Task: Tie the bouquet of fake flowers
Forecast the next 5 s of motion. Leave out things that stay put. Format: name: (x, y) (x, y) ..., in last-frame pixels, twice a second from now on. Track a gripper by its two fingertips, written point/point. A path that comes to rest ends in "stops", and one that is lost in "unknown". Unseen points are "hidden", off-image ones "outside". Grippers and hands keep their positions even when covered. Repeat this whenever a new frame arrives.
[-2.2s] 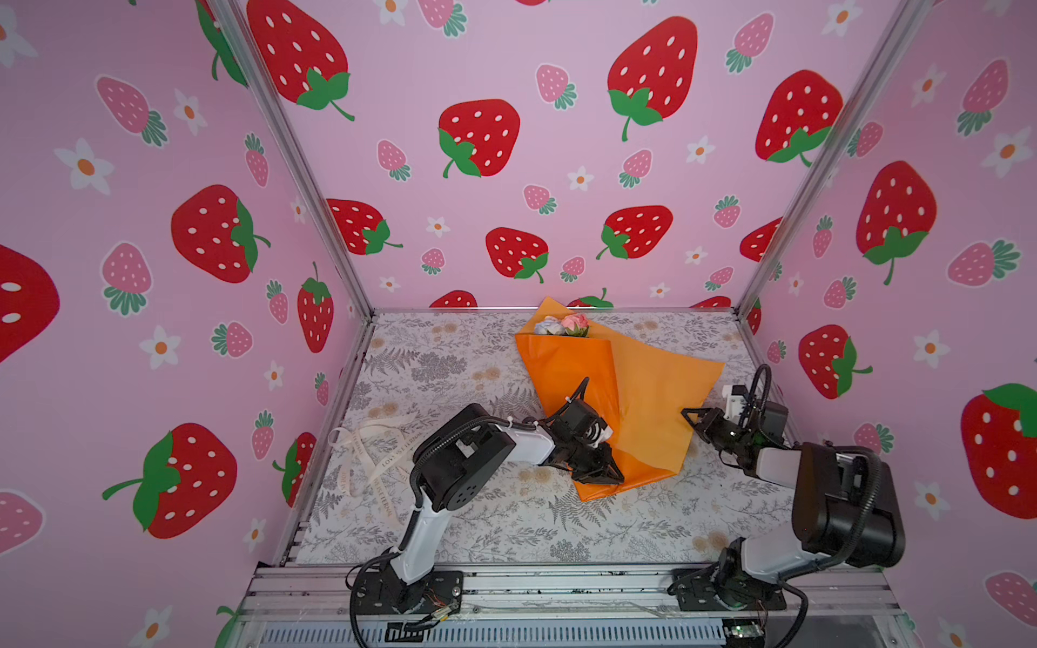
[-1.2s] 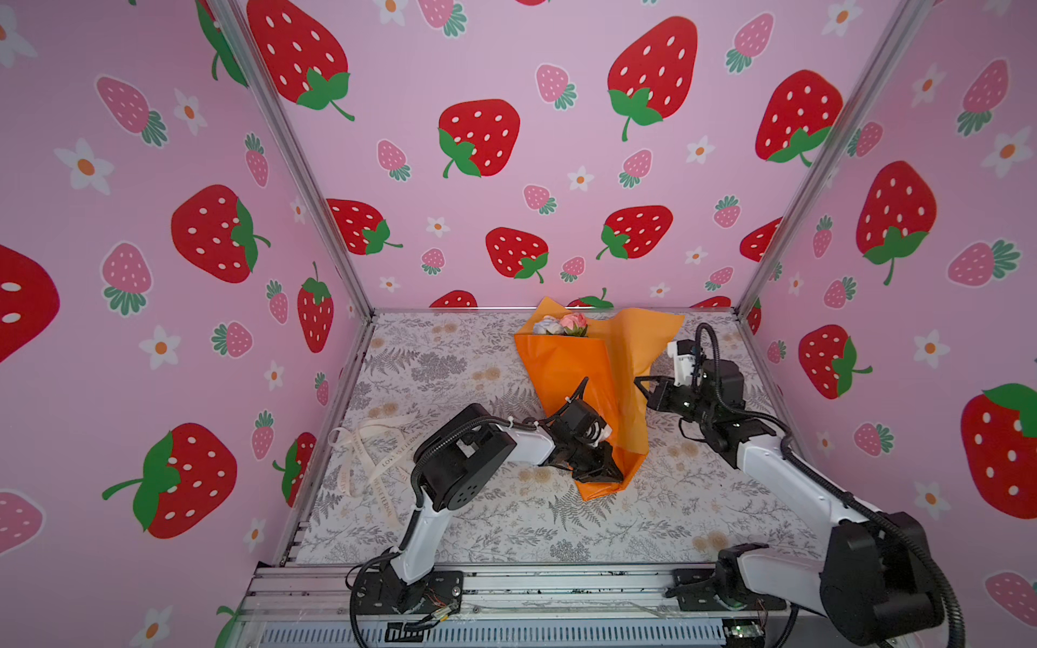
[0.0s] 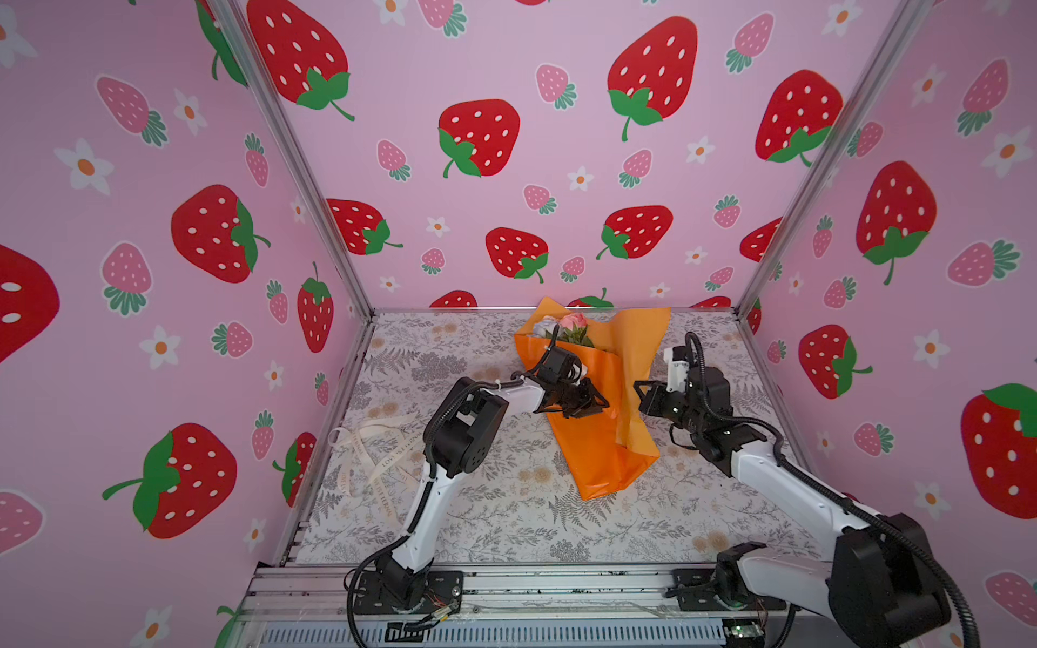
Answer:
flower bouquet in orange wrapping paper: (593, 386) (599, 387) (590, 389) (581, 390) (575, 389) stops
robot's left gripper: (602, 408)/(608, 404) (600, 394)/(610, 387) (593, 381)/(602, 371) (569, 362)/(580, 352) (514, 416)/(529, 398) (531, 398)/(544, 379) (543, 392)/(547, 386) (542, 384)/(544, 382) (540, 389)/(541, 388) stops
robot's right gripper: (636, 384)/(636, 384) (648, 389)/(648, 389) (619, 387)/(619, 387) (589, 397)/(589, 397) (565, 407)/(566, 407) (552, 409)/(560, 409) (550, 414)/(562, 413) (599, 438)/(603, 439) (594, 476)/(597, 477) (606, 472)/(609, 473) (618, 482)/(622, 483)

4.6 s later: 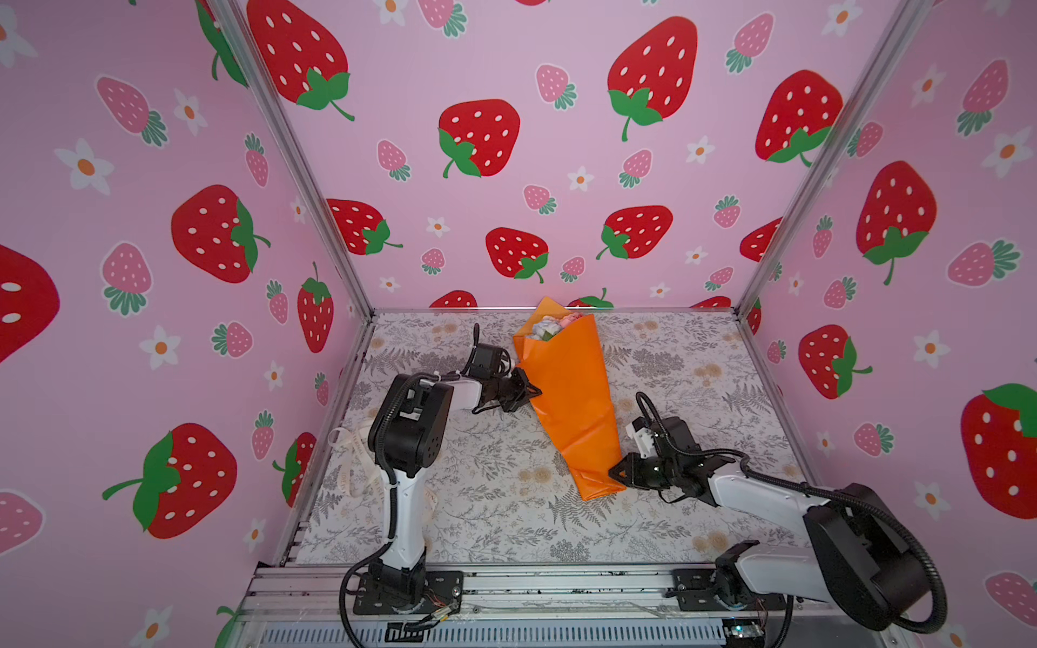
flower bouquet in orange wrapping paper: (572, 392) (572, 392) (572, 392) (572, 392) (571, 391) (570, 390) (576, 392) (577, 383) (577, 369) (575, 360) (575, 360)
robot's left gripper: (539, 392)/(540, 391) (540, 390)/(541, 390) (540, 390)/(540, 389) (540, 390)/(540, 390) (534, 400)/(542, 389) (537, 434)/(552, 419) (564, 448)/(575, 438) (567, 438)/(572, 433) (558, 413)/(562, 409) (558, 396)/(563, 390) (526, 407)/(542, 393)
robot's right gripper: (609, 473)/(613, 474) (619, 481)/(623, 482) (624, 485)/(627, 486) (602, 463)/(604, 463) (589, 486)/(591, 486) (588, 485)/(591, 486) (607, 445)/(616, 449) (610, 426)/(619, 431) (604, 423)/(606, 425) (600, 402)/(602, 405) (633, 389)/(644, 395)

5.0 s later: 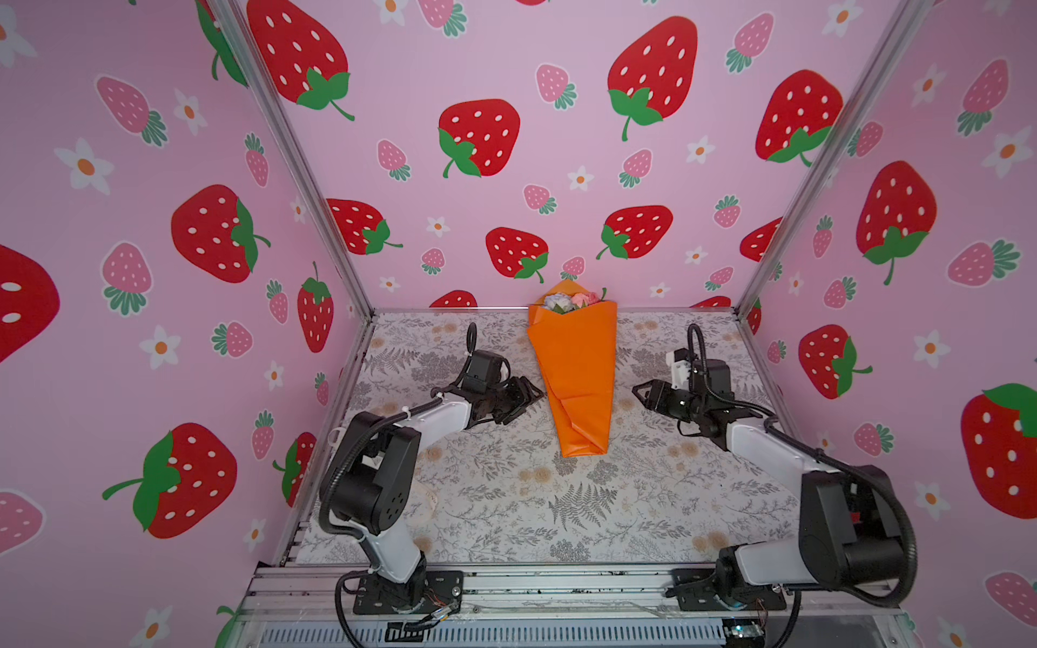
cream ribbon: (371, 457) (371, 457) (371, 457) (373, 456) (440, 459) (528, 465) (528, 464) (529, 463) (530, 463) (532, 463) (546, 463)
robot's left gripper: (526, 407)/(542, 393) (410, 453)/(428, 434) (415, 515)/(433, 491) (440, 487)/(443, 484) (539, 434)/(540, 433) (592, 422)/(593, 422) (592, 414)/(593, 414) (585, 412)/(587, 412) (585, 411)/(586, 410) (583, 415)/(590, 413) (486, 448)/(510, 434)
robot's right gripper: (633, 389)/(644, 395) (650, 391)/(662, 396) (642, 404)/(653, 409) (640, 411)/(651, 417) (648, 400)/(660, 405) (611, 434)/(619, 427) (571, 471)/(582, 452) (590, 443)/(590, 443) (579, 463)/(590, 450) (573, 448)/(574, 448) (631, 410)/(631, 410)

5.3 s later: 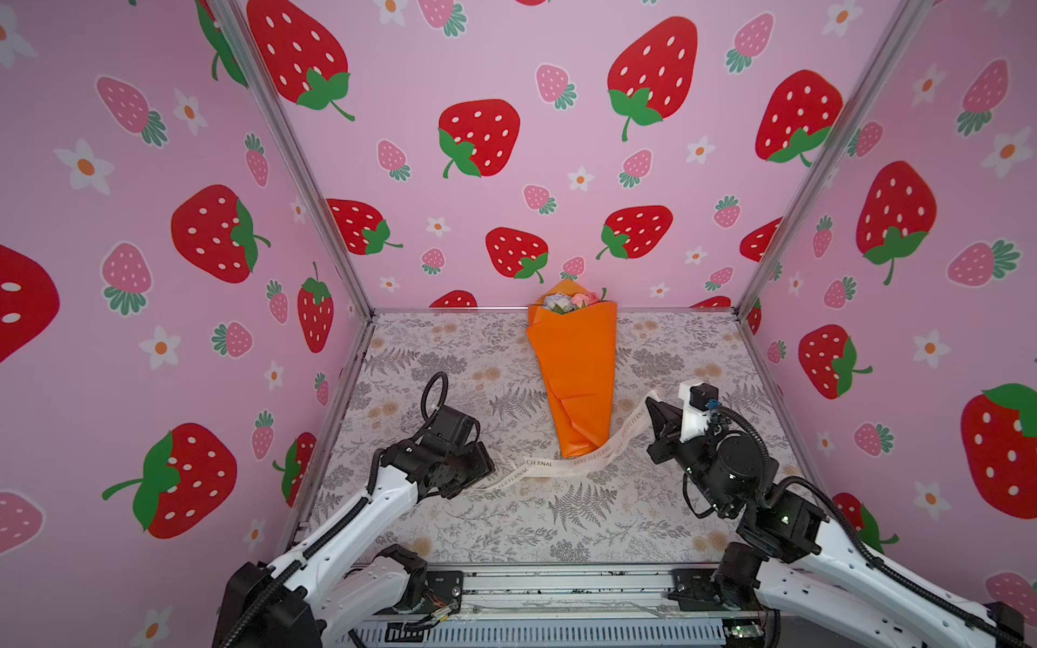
cream ribbon: (561, 465) (554, 465) (554, 465) (561, 460) (568, 454) (550, 464) (543, 471) (548, 471) (551, 471) (583, 455) (562, 465)
robot's left gripper: (469, 478)/(492, 463) (448, 497)/(474, 480) (456, 488)/(470, 476) (437, 460)/(437, 460) (419, 421)/(419, 421) (392, 436)/(392, 436) (385, 438)/(385, 438) (390, 437)/(390, 437) (394, 437)/(394, 437) (368, 436)/(368, 436) (379, 434)/(379, 434)
robot's right gripper: (649, 399)/(649, 399) (637, 402)/(637, 402) (638, 403)/(638, 403) (711, 384)/(711, 384) (816, 386)/(816, 386) (624, 446)/(639, 446) (695, 429)/(721, 450) (710, 445)/(722, 475) (728, 453)/(730, 462) (828, 402)/(828, 402) (803, 422)/(803, 422)

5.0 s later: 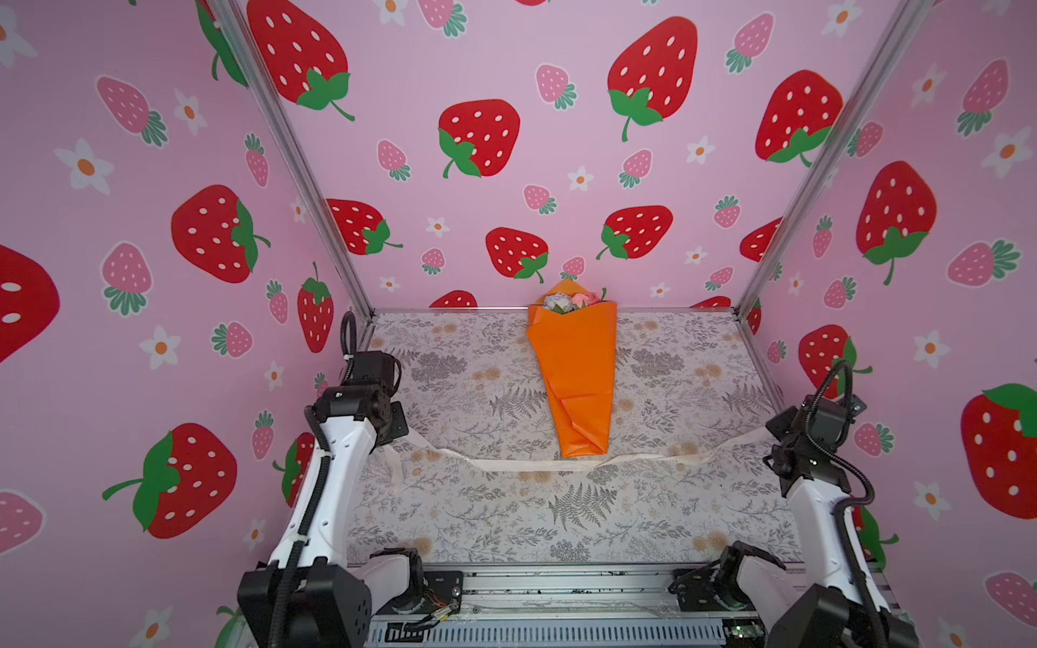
robot's left gripper: (379, 434)/(379, 434) (403, 448)/(415, 445) (422, 475)/(440, 458) (422, 484)/(433, 468) (375, 485)/(381, 470) (349, 455)/(355, 441) (390, 447)/(402, 429) (416, 448)/(429, 430) (402, 425)/(402, 425) (395, 419)/(395, 419) (392, 436)/(411, 414)
robot's right gripper: (803, 422)/(803, 422) (787, 423)/(787, 423) (787, 421)/(787, 421) (785, 419)/(785, 419) (784, 418)/(784, 418) (778, 425)/(778, 425) (774, 424)/(775, 424) (770, 427)/(770, 427) (778, 431)/(778, 431) (798, 413)/(798, 413) (776, 400)/(798, 413)

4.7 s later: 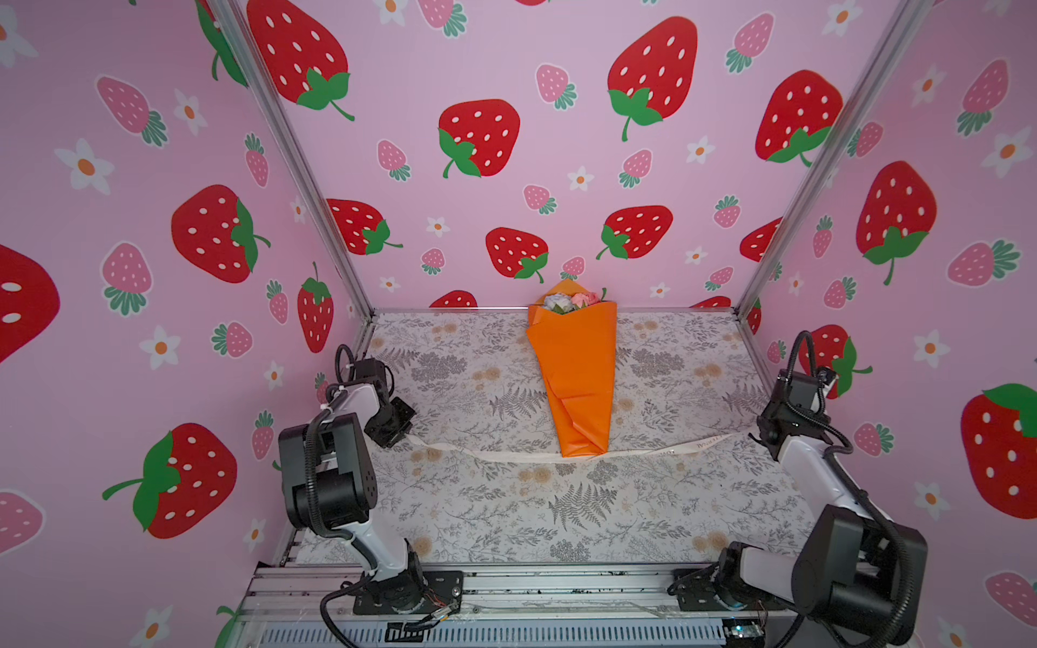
flower bouquet in orange wrapping paper: (575, 360) (575, 360) (575, 360) (575, 360) (575, 360) (574, 372) (573, 384) (564, 433) stops
robot's left gripper: (404, 434)/(406, 431) (392, 423)/(418, 396) (498, 393)/(522, 375) (533, 372)/(549, 354) (550, 359)/(558, 346) (559, 354)/(560, 352) (555, 350)/(556, 349) (541, 412)/(542, 411) (543, 428)/(544, 427) (549, 412)/(550, 411) (548, 408)/(549, 407)
robot's right gripper: (806, 414)/(806, 414) (750, 381)/(772, 397) (642, 374)/(656, 384) (609, 358)/(620, 367) (598, 344)/(606, 352) (595, 347)/(596, 349) (599, 345)/(599, 346) (590, 406)/(591, 406) (593, 429)/(594, 430) (598, 408)/(599, 409) (599, 405)/(600, 405)

